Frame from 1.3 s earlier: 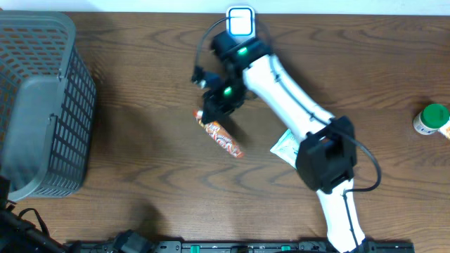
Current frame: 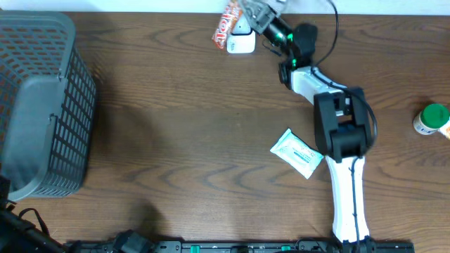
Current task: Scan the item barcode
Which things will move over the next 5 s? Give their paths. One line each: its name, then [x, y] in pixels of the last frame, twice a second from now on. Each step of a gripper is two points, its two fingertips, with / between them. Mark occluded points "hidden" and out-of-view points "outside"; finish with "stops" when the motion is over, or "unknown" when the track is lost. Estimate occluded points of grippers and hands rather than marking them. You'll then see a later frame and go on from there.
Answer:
red candy bar: [228, 21] [243, 16] [258, 10] [276, 7] [298, 13] [393, 49] [433, 74] [414, 93] [407, 94] stops
robot's right gripper: [243, 2]/[243, 2] outside outside outside outside [422, 14]/[422, 14] outside [425, 84]/[425, 84] [434, 25]/outside [314, 70]/[337, 86] [311, 124]/[343, 140]

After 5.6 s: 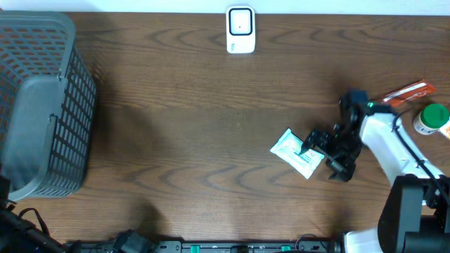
light teal wipes packet: [297, 153] [297, 153] [285, 143] [275, 136] [275, 136] [277, 133] [279, 131] [255, 141] [221, 153] [224, 165] [229, 166]
robot's right gripper: [301, 153]/[328, 176] [295, 148]/[315, 167] [299, 147]/[299, 147] [298, 118]/[298, 118] [266, 140]/[294, 134] [256, 153]/[280, 136] [270, 140]/[271, 139] [242, 140]/[242, 140] [221, 151]/[221, 151] [228, 163]/[228, 163] [252, 141]/[264, 143]

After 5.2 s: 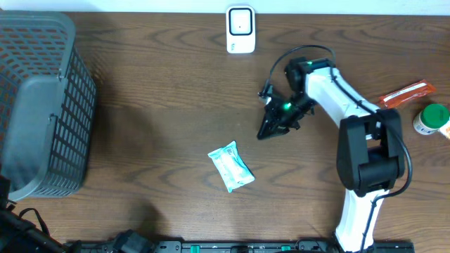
light teal wipes packet: [231, 167] [231, 167] [245, 165] [255, 164] [256, 164] [257, 164] [260, 156] [267, 138] [267, 138] [267, 138] [265, 142]
robot's right gripper: [258, 138]/[258, 138] [236, 161]/[236, 161] [247, 161]/[247, 161] [243, 144]/[244, 143] [244, 159]/[245, 159] [231, 187]/[242, 176] [267, 188]/[267, 188] [256, 156]/[267, 149] [257, 113]/[257, 113] [274, 102]/[274, 102] [251, 124]/[251, 124]

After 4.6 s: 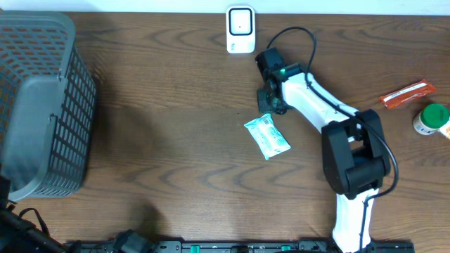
light teal wipes packet: [267, 138] [264, 143] [261, 149] [260, 150] [258, 151] [253, 153] [247, 155] [246, 148] [246, 145] stops
robot's right gripper: [272, 106]/[272, 106] [246, 128]/[246, 128] [245, 121]/[268, 112] [272, 129]/[291, 124] [257, 148]/[272, 143] [261, 161]/[262, 161] [260, 151]/[260, 151] [253, 135]/[270, 129] [266, 142]/[293, 157] [256, 134]/[277, 155] [241, 142]/[259, 160]

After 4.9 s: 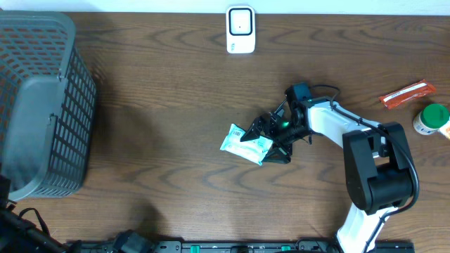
light teal wipes packet: [246, 145] [243, 137] [239, 129] [249, 134] [249, 134] [249, 134] [256, 124] [254, 125] [251, 133] [251, 136] [246, 126]
robot's right gripper: [242, 142]/[263, 161] [243, 141]/[243, 141] [256, 140]/[256, 140] [264, 138]/[272, 137] [250, 150]/[271, 133] [248, 148]/[266, 125] [248, 138]/[262, 118] [253, 140]/[265, 122] [255, 135]/[259, 131] [252, 151]/[252, 151] [239, 146]/[239, 145]

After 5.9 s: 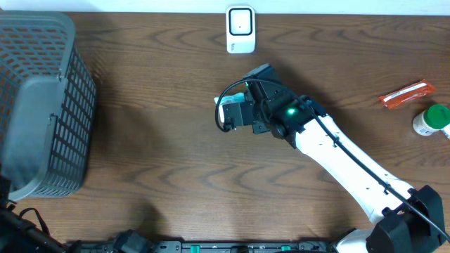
light teal wipes packet: [237, 108] [219, 93] [209, 70] [214, 42] [224, 17] [239, 25] [240, 25] [238, 31] [239, 34] [242, 34] [243, 36]
robot's right gripper: [250, 105]/[249, 105] [214, 95]/[214, 95] [205, 77]/[205, 76] [211, 49]/[211, 49] [226, 30]/[226, 30] [238, 33]/[238, 33] [238, 32]/[238, 32] [234, 38]/[234, 38] [241, 39]/[241, 40] [250, 38]/[250, 38] [251, 37]/[251, 37]

